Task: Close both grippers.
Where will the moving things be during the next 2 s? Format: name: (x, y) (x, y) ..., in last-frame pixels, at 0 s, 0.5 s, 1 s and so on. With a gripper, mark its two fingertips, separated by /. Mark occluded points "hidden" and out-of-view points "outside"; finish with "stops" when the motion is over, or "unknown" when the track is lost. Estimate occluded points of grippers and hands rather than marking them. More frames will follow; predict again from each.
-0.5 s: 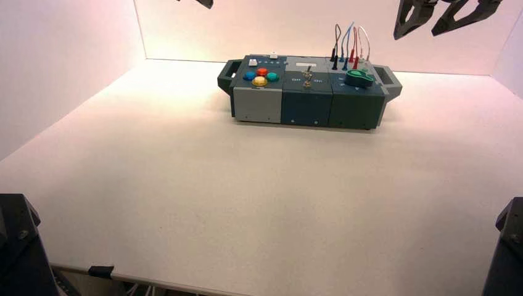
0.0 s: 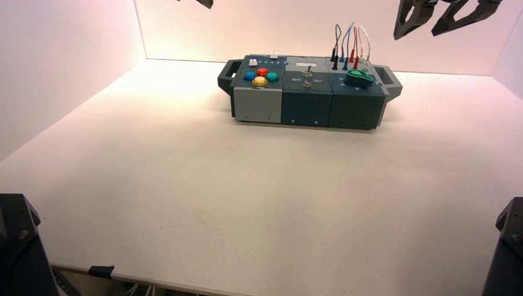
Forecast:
robot's left gripper: outside/(218, 4) outside/(219, 4) outside/(218, 4) (186, 3)/(193, 4) (189, 10)/(189, 10)
robot's right gripper: (387, 31)/(451, 28) (387, 32)/(451, 28) (387, 31)/(451, 27) (418, 35)/(425, 34) (423, 35)/(423, 35)

